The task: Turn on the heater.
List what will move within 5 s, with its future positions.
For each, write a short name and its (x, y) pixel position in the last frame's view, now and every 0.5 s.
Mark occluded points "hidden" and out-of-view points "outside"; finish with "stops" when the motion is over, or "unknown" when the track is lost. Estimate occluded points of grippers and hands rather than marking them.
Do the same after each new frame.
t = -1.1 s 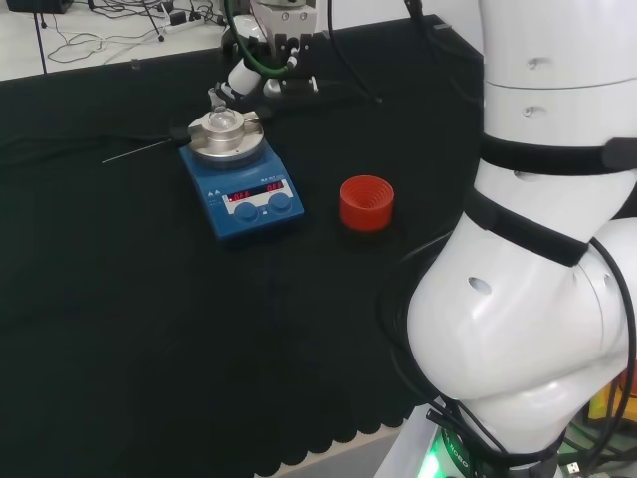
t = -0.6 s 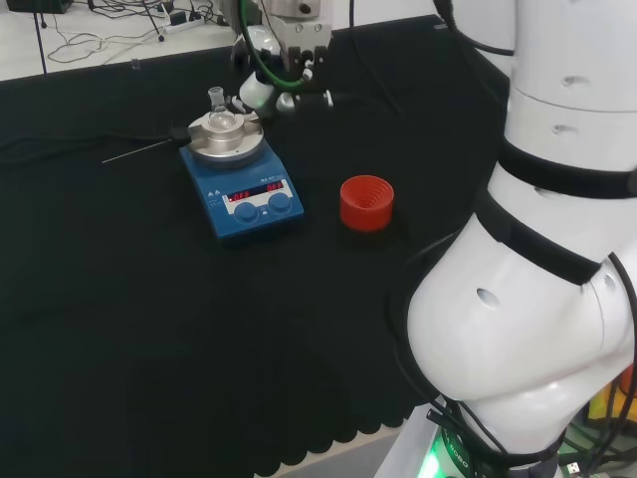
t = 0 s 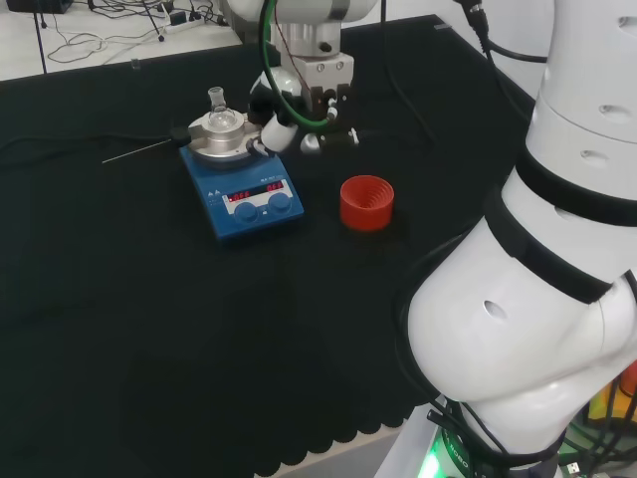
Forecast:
robot's hand: (255, 136) (265, 167) (254, 184) (275, 192) (274, 202) (276, 204) (279, 206) stops

